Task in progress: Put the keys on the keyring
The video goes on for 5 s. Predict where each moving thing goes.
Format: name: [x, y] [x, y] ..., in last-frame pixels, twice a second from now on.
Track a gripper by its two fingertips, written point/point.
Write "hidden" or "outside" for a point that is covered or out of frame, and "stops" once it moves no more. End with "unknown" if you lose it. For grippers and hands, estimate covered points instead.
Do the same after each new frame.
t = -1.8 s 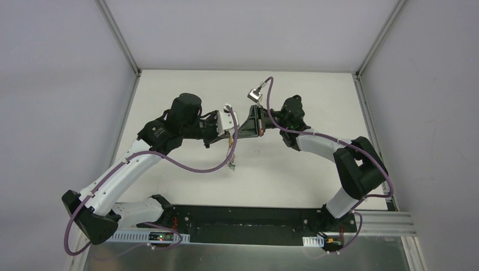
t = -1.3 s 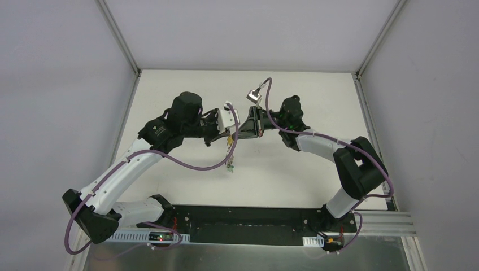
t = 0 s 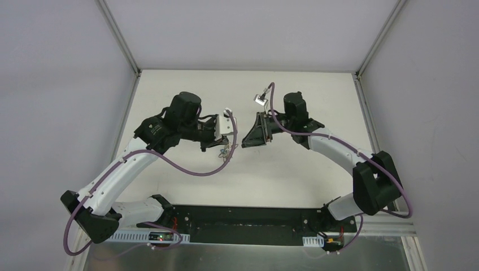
metal keyring with blue and green tagged keys: [228, 150] [232, 153] [236, 153] [240, 155] [241, 152] [242, 153] [247, 150] [250, 147] [252, 140] [254, 134] [260, 124]
key with yellow tag: [228, 145] [230, 143] [233, 143] [237, 142] [241, 140] [242, 139] [238, 139] [234, 140] [246, 143] [252, 141] [257, 132]
robot's left gripper: [229, 141]/[229, 142] [232, 145]/[232, 146] [235, 140]/[236, 140] [238, 136]/[238, 136] [241, 134]/[241, 135] [242, 134]/[243, 135] [238, 132]/[238, 133] [232, 136]/[232, 137] [234, 137]/[235, 140] [229, 125]/[235, 142] [214, 115]/[226, 137]
robot's right gripper: [241, 145]/[242, 143] [245, 148]/[246, 140] [247, 152]/[247, 142] [246, 150]/[247, 141] [247, 149]/[248, 139] [245, 151]/[246, 147] [250, 146]/[250, 146] [253, 142]/[253, 142] [255, 135]/[255, 135] [257, 130]/[257, 130] [263, 119]/[263, 119]

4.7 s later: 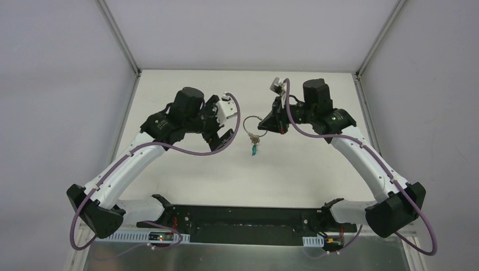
metal keyring with blue and green tagged keys: [255, 132] [261, 123] [253, 140] [247, 156] [254, 151] [260, 146] stops
key with yellow tag: [253, 138] [257, 131] [249, 147] [233, 161] [239, 153] [246, 146] stops
robot's left gripper: [221, 118]/[231, 141] [209, 113]/[223, 134] [192, 114]/[209, 135] [187, 113]/[205, 132] [193, 114]/[210, 133] [198, 116]/[214, 136] [197, 118]/[213, 138] [182, 117]/[201, 134] [159, 114]/[184, 120] [161, 121]/[185, 124] [162, 123]/[186, 127]
robot's right gripper: [259, 126]/[259, 126] [266, 115]/[267, 115] [256, 139]/[256, 139] [250, 151]/[250, 151] [264, 140]/[264, 140] [270, 138]/[271, 138] [277, 136]/[281, 136] [284, 118]/[300, 117] [293, 117]/[311, 116] [294, 122]/[313, 121] [297, 126]/[316, 123]

